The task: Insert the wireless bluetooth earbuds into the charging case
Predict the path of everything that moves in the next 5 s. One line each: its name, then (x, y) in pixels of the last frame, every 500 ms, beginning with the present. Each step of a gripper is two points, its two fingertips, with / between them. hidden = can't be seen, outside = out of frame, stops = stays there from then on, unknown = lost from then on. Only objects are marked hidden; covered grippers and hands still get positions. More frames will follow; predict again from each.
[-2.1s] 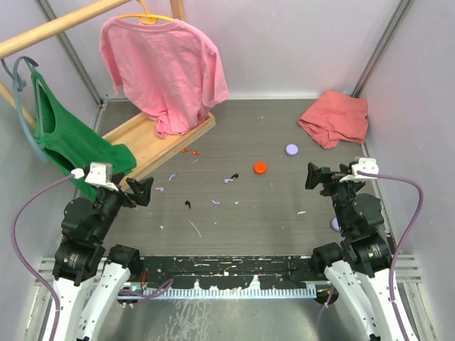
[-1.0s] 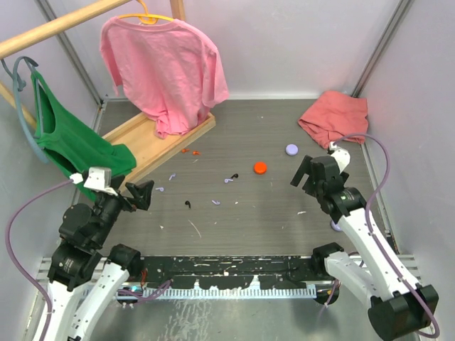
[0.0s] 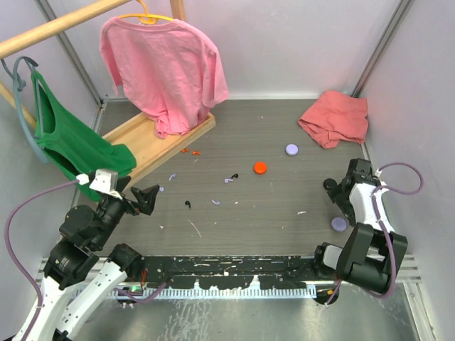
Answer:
purple charging case: (338, 224) (336, 223) (330, 216) (326, 213) (325, 212) (323, 210) (300, 196) hidden (238, 176) (230, 181) (227, 183)
robot's left gripper: (131, 176)/(158, 184) (132, 176)/(159, 184) (132, 176)/(159, 184) (132, 176)/(159, 184) (134, 176)/(161, 184) (135, 176)/(162, 184) (145, 180)/(170, 187) (162, 185)/(183, 188) (183, 179)/(202, 184) (207, 181)/(221, 181) (221, 181)/(227, 182)
robot's right gripper: (335, 204)/(351, 224) (329, 210)/(344, 229) (322, 208)/(334, 223) (318, 208)/(329, 220) (316, 208)/(329, 221) (316, 208)/(328, 218) (296, 198)/(309, 203) (261, 182)/(275, 180) (233, 183)/(245, 175) (225, 189)/(235, 179) (222, 192)/(232, 181)

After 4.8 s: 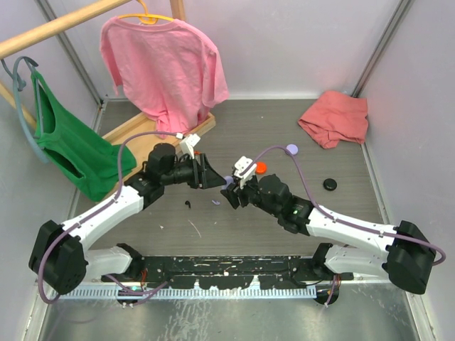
purple charging case: (227, 183) (227, 183) (227, 183) (225, 188) (219, 193) (219, 195) (222, 195) stops
robot's left gripper: (218, 180)/(226, 181) (223, 182)/(228, 184) (224, 184)/(229, 185) (222, 188)/(225, 190) (212, 189)/(214, 193) (217, 193)/(218, 197) (220, 192)/(221, 196) (221, 192)/(222, 197) (222, 193)/(222, 199) (221, 194)/(221, 200) (213, 187)/(218, 203)
robot's right gripper: (222, 191)/(232, 180) (222, 192)/(232, 181) (221, 193)/(232, 181) (218, 197)/(233, 178) (220, 203)/(230, 180) (224, 211)/(226, 186) (223, 208)/(223, 191) (222, 204)/(222, 194) stops

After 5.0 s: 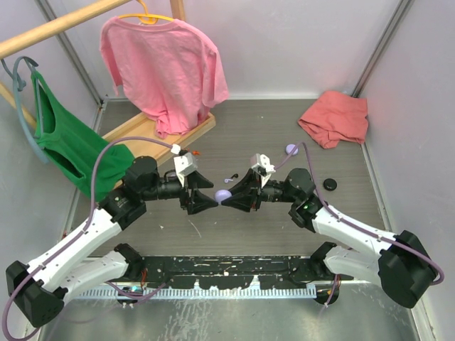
purple charging case: (223, 196) (224, 195) (226, 195) (227, 194) (239, 189) (252, 183) (259, 179) stops
robot's left gripper: (213, 186)/(218, 202) (217, 182)/(223, 195) (215, 177)/(223, 187) (209, 174)/(221, 186) (187, 184)/(208, 191) (188, 192)/(211, 199) (209, 191)/(227, 203) (214, 195)/(230, 205) (214, 199)/(228, 208) (213, 206)/(224, 212) (217, 198)/(227, 204)
robot's right gripper: (222, 202)/(222, 195) (222, 200)/(223, 194) (224, 202)/(224, 195) (226, 202)/(227, 195) (235, 196)/(238, 191) (248, 192)/(253, 187) (255, 184)/(260, 180) stops

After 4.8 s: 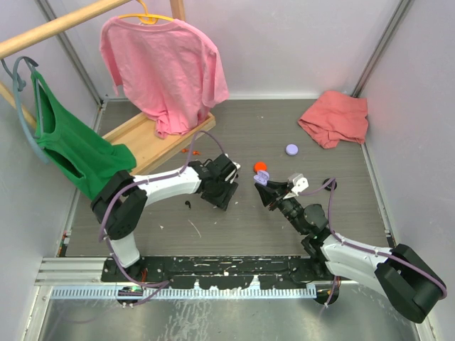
purple charging case: (261, 178) (262, 178) (262, 178) (261, 179) (257, 181) (250, 183) (245, 179) (244, 176) (244, 175) stops
robot's left gripper: (215, 203)/(225, 208) (217, 201)/(224, 205) (217, 202)/(223, 206) (218, 203)/(221, 205) (215, 197)/(217, 199) (216, 180)/(219, 181) (225, 171)/(227, 173) (235, 168)/(237, 170) (239, 170)/(241, 172) (239, 171)/(242, 174) (232, 170)/(240, 177)
robot's right gripper: (256, 183)/(262, 180) (256, 183)/(262, 180) (257, 184)/(262, 180) (257, 184)/(262, 181) (253, 187)/(258, 184) (246, 190)/(251, 185) (242, 186)/(245, 181) (239, 182)/(242, 176) stops

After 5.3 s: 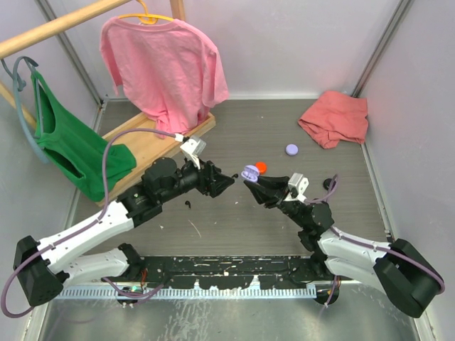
purple charging case: (250, 173) (259, 172) (264, 171) (264, 171) (264, 171) (264, 171) (264, 171) (264, 171) (264, 171) (263, 173) (261, 175)
purple earbud: hidden hidden hidden (228, 180) (228, 182) hidden hidden (220, 185) (220, 185) (219, 186) (215, 189)
robot's left gripper: (221, 170)/(233, 178) (218, 171)/(234, 176) (216, 169)/(231, 172) (213, 169)/(228, 173) (214, 173)/(229, 178) (211, 179)/(226, 183) (215, 180)/(226, 184) (221, 179)/(228, 183) (219, 183)/(224, 186) (221, 183)/(224, 184) (216, 184)/(219, 185)
robot's right gripper: (245, 180)/(250, 174) (256, 178)/(262, 174) (259, 176)/(265, 172) (259, 176)/(265, 173) (259, 176)/(265, 173) (259, 176)/(265, 173) (259, 176)/(265, 173) (259, 177)/(265, 173) (259, 177)/(265, 173) (258, 177)/(264, 173) (256, 180)/(261, 176)

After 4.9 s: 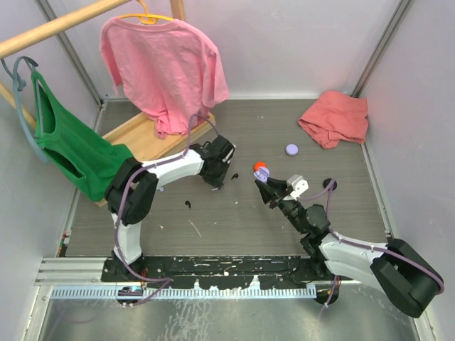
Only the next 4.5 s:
purple charging case: (262, 175) (254, 177) (244, 174) (237, 172) stops
robot's left gripper: (216, 185)/(219, 186) (220, 171)/(223, 172) (218, 164)/(220, 164) (223, 163)/(225, 163) (229, 162)/(231, 162) (233, 164)/(235, 164) (232, 166)/(234, 165) (231, 166)/(233, 166) stops
robot's right gripper: (256, 180)/(262, 176) (249, 184)/(254, 179) (241, 180)/(246, 175) (232, 177)/(237, 172) stops

